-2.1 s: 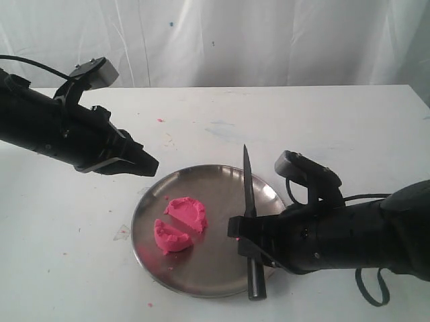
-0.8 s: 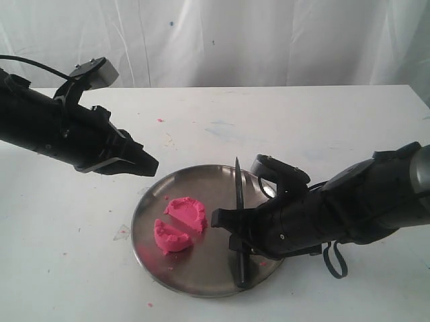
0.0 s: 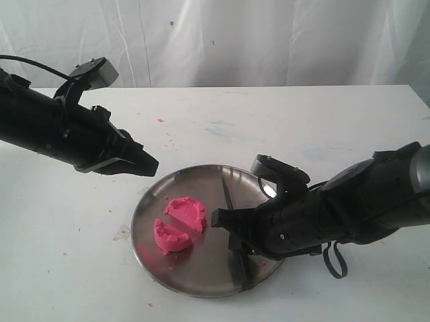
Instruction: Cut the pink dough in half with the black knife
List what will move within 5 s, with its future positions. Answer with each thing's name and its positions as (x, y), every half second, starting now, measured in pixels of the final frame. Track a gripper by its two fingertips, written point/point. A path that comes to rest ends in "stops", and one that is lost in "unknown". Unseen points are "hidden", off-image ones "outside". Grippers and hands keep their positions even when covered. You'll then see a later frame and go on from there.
robot's right gripper: (230, 246)/(242, 250) (226, 241)/(248, 246) (231, 226)/(252, 230) (255, 196)/(268, 196) (299, 159)/(299, 159) (318, 180)/(318, 180) (324, 191)/(324, 191) (372, 169)/(372, 168) (374, 179)/(374, 179) (408, 223)/(408, 223) (410, 250)/(410, 250)

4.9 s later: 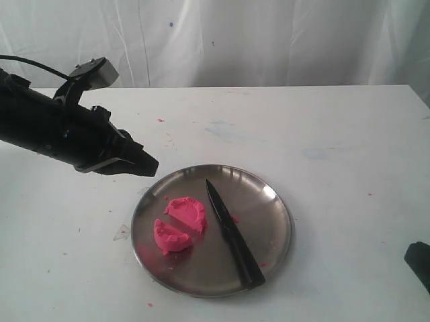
robot's left gripper: (153, 169)/(155, 169) (153, 169)/(155, 169) (153, 169)/(155, 169) (153, 169)/(155, 169) (128, 198)/(130, 199) (66, 177)/(68, 179) outside outside outside outside outside
robot's right gripper: (409, 252)/(409, 252) (412, 254)/(412, 254) (411, 270)/(411, 270) stops

